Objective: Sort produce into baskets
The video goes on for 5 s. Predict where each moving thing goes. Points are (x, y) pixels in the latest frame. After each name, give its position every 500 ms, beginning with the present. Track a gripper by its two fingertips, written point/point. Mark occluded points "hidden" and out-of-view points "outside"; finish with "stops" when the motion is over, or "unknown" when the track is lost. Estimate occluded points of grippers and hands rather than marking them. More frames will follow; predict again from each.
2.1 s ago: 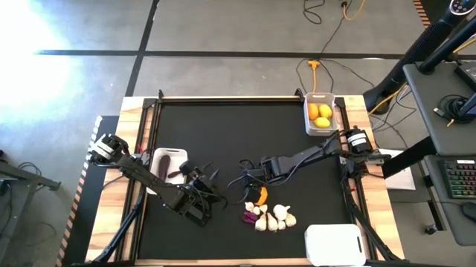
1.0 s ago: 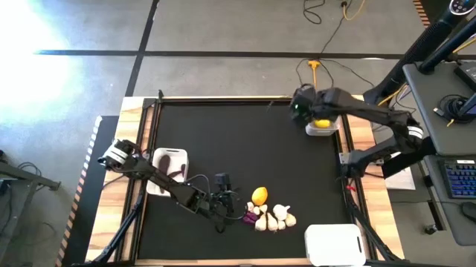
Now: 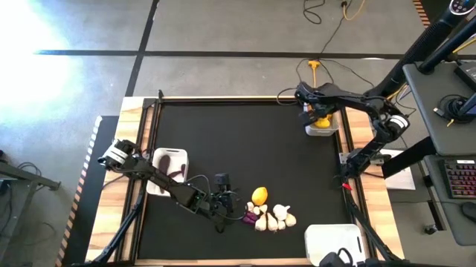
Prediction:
yellow lemon: (260, 196) (260, 196) (260, 196) (260, 196) hidden hidden hidden hidden (322, 117) stops
right gripper: (311, 122)/(324, 117) (290, 143)/(298, 147) (271, 165)/(275, 177) (257, 188)/(262, 204) (271, 166)/(276, 180) (285, 144)/(290, 156) (299, 122)/(304, 131) (309, 120)/(320, 120) (298, 134)/(309, 136) (275, 175)/(281, 187) (278, 203)/(282, 216)

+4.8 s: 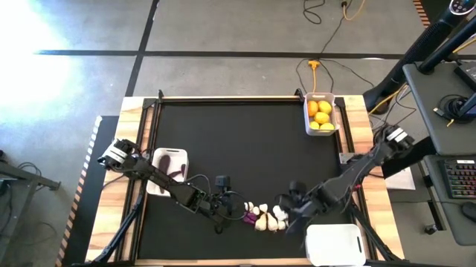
large white garlic bulb: (280, 211) (280, 211) hidden hidden (313, 236) hidden hidden (321, 245) stops
right gripper: (278, 200)/(283, 214) (277, 207)/(282, 220) (273, 208)/(278, 219) (289, 217)/(292, 228) (317, 234)/(317, 245) (324, 239)/(323, 251) (306, 227)/(307, 242) (282, 212)/(285, 226) (284, 213)/(286, 225) (297, 219)/(300, 229) (319, 227)/(322, 236)

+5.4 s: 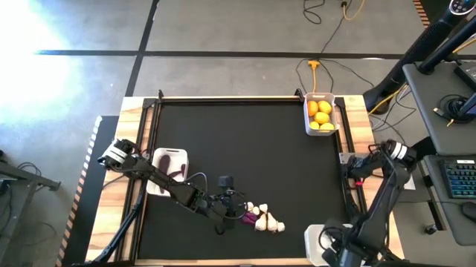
right gripper: (337, 233)/(340, 243) (334, 230)/(338, 243) (316, 226)/(320, 241) (283, 222)/(285, 236) (278, 220)/(280, 234) (274, 219)/(276, 231) (275, 221)/(277, 228) (302, 229)/(304, 237) (326, 237)/(328, 246) (308, 225)/(309, 237) (289, 215)/(290, 230)

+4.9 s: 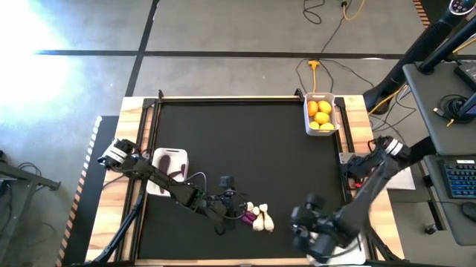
long-stemmed garlic bulb: (269, 222) (269, 222) hidden hidden (276, 214) (262, 186) (248, 191) (250, 190) (265, 195) (279, 201) (287, 204)
left gripper: (246, 204)/(243, 215) (246, 204)/(243, 215) (246, 204)/(243, 215) (246, 204)/(243, 215) (246, 204)/(243, 215) (246, 204)/(243, 215) (242, 204)/(239, 216) (236, 204)/(233, 217) (238, 199)/(236, 212) (240, 194)/(238, 206) (241, 191)/(240, 203)
right gripper: (293, 215)/(294, 230) (275, 216)/(276, 231) (264, 216)/(266, 230) (267, 218)/(269, 227) (277, 216)/(279, 227) (267, 206)/(270, 217) (249, 186)/(252, 200) (247, 185)/(249, 198) (262, 190)/(263, 203) (277, 196)/(278, 207) (289, 202)/(290, 213)

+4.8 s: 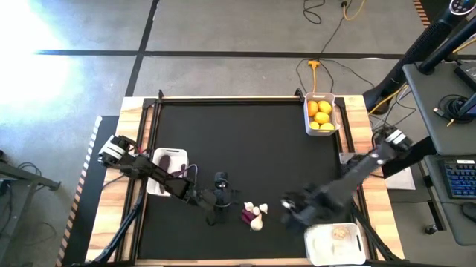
long-stemmed garlic bulb: (287, 204) hidden hidden hidden (328, 232) (328, 232) (328, 232) hidden hidden hidden hidden
small garlic bulb: (263, 208) (263, 208) (263, 208) (263, 208) (263, 208) (263, 208) (263, 208) (275, 215) hidden hidden hidden
left gripper: (241, 191)/(239, 203) (242, 191)/(240, 203) (242, 192)/(241, 204) (243, 192)/(242, 204) (243, 192)/(242, 204) (244, 193)/(242, 204) (241, 197)/(239, 209) (240, 200)/(238, 212) (240, 201)/(238, 213) (239, 204)/(236, 217) (236, 210)/(233, 222)
right gripper: (286, 199)/(286, 210) (294, 206)/(294, 219) (302, 214)/(302, 227) (310, 221)/(310, 236) (270, 206)/(271, 220) (264, 203)/(263, 217) (264, 204)/(263, 213) (277, 211)/(277, 220) (311, 227)/(311, 235) (327, 235)/(327, 244) (327, 234)/(327, 247)

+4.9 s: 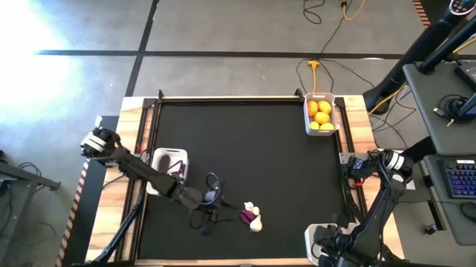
long-stemmed garlic bulb: (256, 224) (256, 224) (256, 224) (255, 226) (255, 229) (258, 231) hidden hidden hidden (320, 240) (321, 240)
left gripper: (237, 208)/(235, 220) (234, 215)/(231, 226) (236, 219)/(234, 230) (237, 220)/(234, 231) (237, 220)/(234, 231) (236, 220)/(234, 231) (236, 219)/(234, 230) (237, 218)/(234, 229) (237, 218)/(235, 229) (239, 215)/(237, 226) (241, 208)/(240, 219)
right gripper: (325, 236)/(326, 248) (312, 226)/(312, 242) (275, 218)/(274, 236) (258, 219)/(259, 234) (258, 224)/(259, 235) (283, 228)/(283, 239) (323, 234)/(323, 245) (318, 233)/(318, 245) (303, 220)/(302, 236) (284, 211)/(282, 229) (264, 208)/(262, 226)

